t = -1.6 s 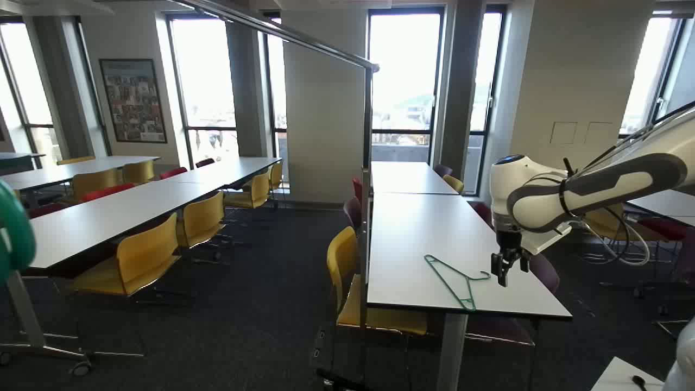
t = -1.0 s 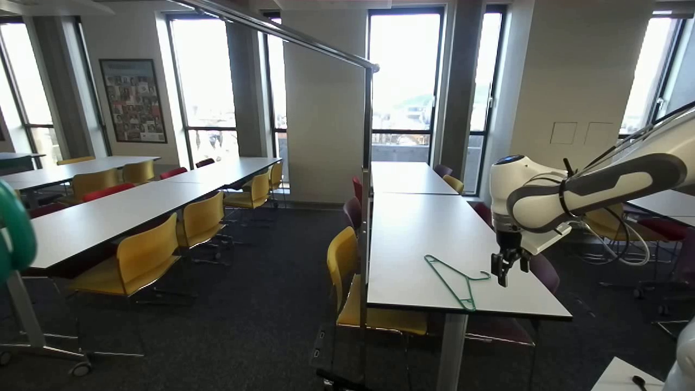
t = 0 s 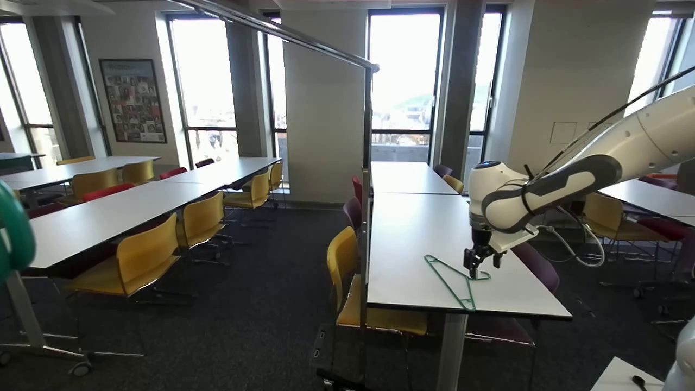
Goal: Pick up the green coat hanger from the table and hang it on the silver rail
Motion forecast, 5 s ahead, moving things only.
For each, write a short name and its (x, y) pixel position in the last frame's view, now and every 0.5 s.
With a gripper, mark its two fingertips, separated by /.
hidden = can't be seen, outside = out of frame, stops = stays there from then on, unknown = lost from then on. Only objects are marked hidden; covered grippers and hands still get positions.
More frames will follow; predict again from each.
gripper: (496, 267)/(475, 278) (478, 259)/(457, 267) (475, 256)/(454, 262) (474, 255)/(454, 262) (475, 257)/(454, 264) (470, 259)/(449, 264) (462, 258)/(441, 262) (457, 260)/(437, 262) (454, 261)/(434, 262) (456, 267)/(437, 269) (456, 267)/(436, 269)

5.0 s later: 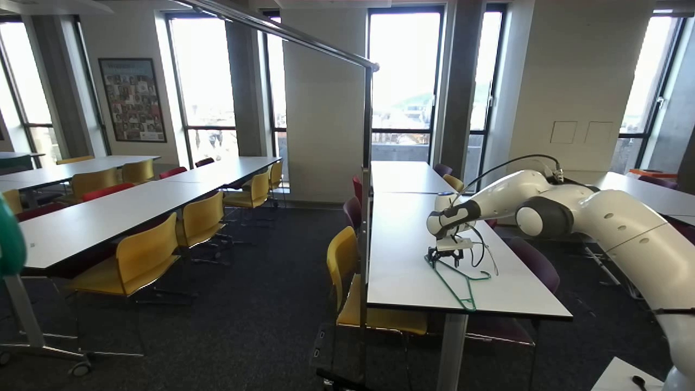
green coat hanger: (457, 281) (457, 281) (457, 281) (457, 281) (457, 281) (457, 281) (457, 281) (457, 277) (453, 269) stops
gripper: (456, 267)/(436, 269) (454, 273)/(434, 275) (452, 274)/(433, 276) (451, 277)/(432, 279) (452, 277)/(432, 278) (447, 279)/(437, 279) (443, 279)/(441, 279) (444, 276)/(442, 276) (441, 267)/(439, 267) (435, 269)/(433, 270) (436, 270)/(434, 271)

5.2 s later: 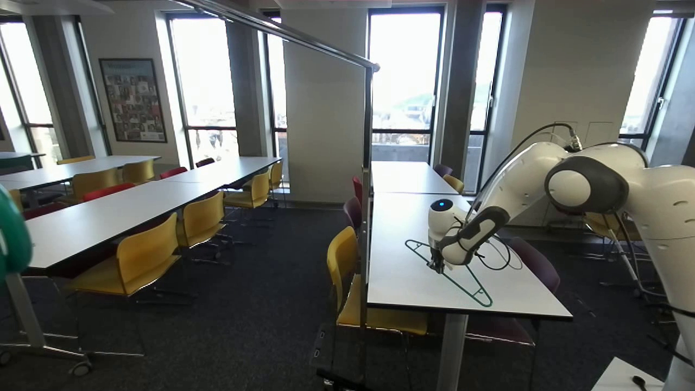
green coat hanger: (452, 268) (454, 258) (452, 245) (446, 233) (447, 222) (446, 217) (430, 216) (415, 215) (405, 214) (401, 209) (391, 187)
gripper: (440, 271)/(438, 272) (445, 262)/(443, 263) (441, 249)/(439, 250) (434, 241)/(432, 243) (435, 230)/(434, 231) (434, 225)/(432, 227) (419, 218)/(417, 220) (393, 223)/(392, 224) (392, 222)/(390, 224) (390, 223)/(388, 225) (378, 202)/(377, 204)

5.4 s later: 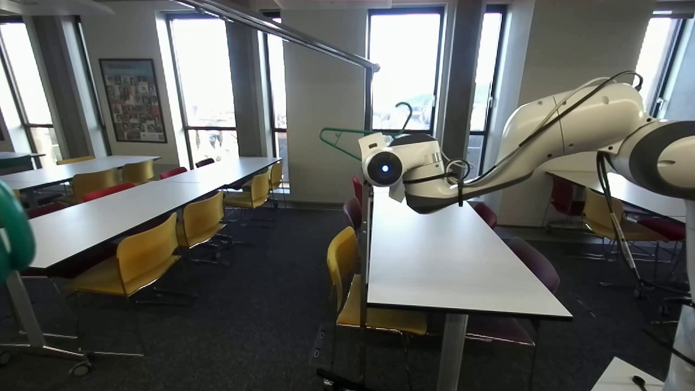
green coat hanger: (383, 154) (376, 122) (382, 108) (388, 97) (388, 91) (382, 90) (377, 89) (374, 94) (370, 101) (365, 106) (362, 108)
gripper: (374, 165)/(373, 167) (367, 133)/(365, 136) (369, 125)/(368, 127) (382, 109)/(381, 111) (377, 107)/(376, 110) (376, 107)/(375, 110) (374, 107)/(374, 109) (370, 114)/(370, 117) (366, 124)/(366, 127) (359, 127)/(359, 133) (354, 123)/(350, 144)

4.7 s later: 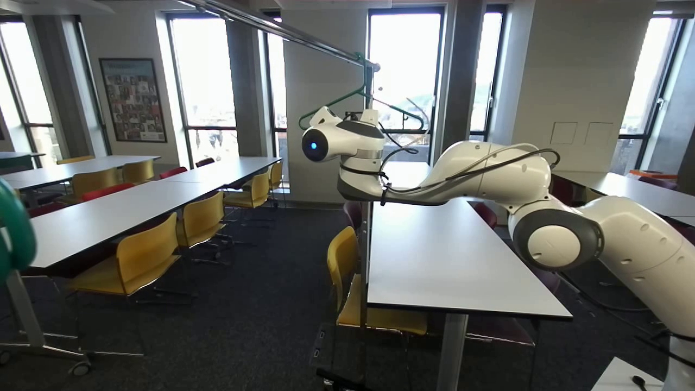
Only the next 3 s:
gripper: (358, 126)/(358, 137) (350, 126)/(341, 151) (331, 146)/(314, 169) (317, 167)/(296, 186) (320, 179)/(296, 191) (339, 204)/(313, 205) (359, 223)/(332, 219)

